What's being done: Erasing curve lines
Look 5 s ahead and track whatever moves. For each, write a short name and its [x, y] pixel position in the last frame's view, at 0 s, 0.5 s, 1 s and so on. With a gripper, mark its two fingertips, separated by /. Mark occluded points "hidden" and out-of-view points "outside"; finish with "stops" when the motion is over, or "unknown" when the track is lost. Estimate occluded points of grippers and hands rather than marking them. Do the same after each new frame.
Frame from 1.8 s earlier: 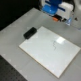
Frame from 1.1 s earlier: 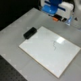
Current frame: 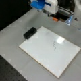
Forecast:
white robot gripper: [38, 11]/[49, 16] [32, 12]/[41, 17] [28, 16]/[37, 21] [24, 20]/[32, 24] [22, 21]/[30, 26] [22, 23]/[30, 27] [23, 25]/[30, 29] [24, 27]/[31, 32] [24, 28]/[32, 33] [26, 29]/[33, 34] [27, 31]/[34, 36]

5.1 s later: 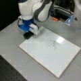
black whiteboard eraser: [30, 33] [30, 33] [30, 33] [30, 33] [30, 33] [30, 33] [31, 31] [32, 29] [35, 29] [38, 31] [42, 31]
white robot gripper: [27, 31]/[35, 36] [27, 33]/[34, 38] [27, 33]/[34, 38] [26, 33]/[33, 38] [27, 33]/[33, 37] [28, 33]/[32, 36] [29, 31]/[33, 35] [30, 29]/[34, 33] [32, 28]/[36, 33] [36, 30]/[40, 35] [41, 30]/[44, 34]

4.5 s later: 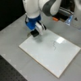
black whiteboard eraser: [38, 31] [42, 31] [46, 30] [50, 31] [52, 33] [52, 35] [52, 38] [52, 40] [52, 41] [54, 43] [55, 46]
white robot gripper: [36, 30]/[40, 35] [41, 30]/[44, 34] [45, 29]/[47, 34] [49, 30]/[50, 35] [51, 32]/[53, 37] [52, 34]/[53, 39] [51, 37]/[53, 42] [51, 39]/[52, 44] [52, 40]/[53, 45] [53, 42]/[55, 47] [54, 45]/[56, 50]

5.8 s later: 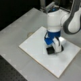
black whiteboard eraser: [55, 50] [55, 51] [55, 52] [54, 49] [51, 39] [46, 31] [39, 27] [35, 26] [31, 26] [28, 30] [26, 33]
white robot gripper: [54, 48]/[56, 54] [54, 50]/[56, 55] [54, 51]/[56, 56] [53, 48]/[54, 54] [50, 38]/[52, 43] [45, 30]/[47, 35] [38, 26]/[41, 31] [34, 26]/[37, 29] [29, 26]/[34, 28] [27, 29]/[31, 32] [25, 32]/[29, 35]

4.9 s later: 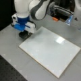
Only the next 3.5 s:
black whiteboard eraser: [26, 33] [27, 34] [27, 34] [28, 35] stops
white robot gripper: [25, 32]/[29, 35] [25, 33]/[29, 36] [26, 34]/[30, 37] [26, 34]/[30, 38] [24, 33]/[32, 38] [25, 30]/[33, 35] [27, 27]/[35, 32] [28, 24]/[36, 30]

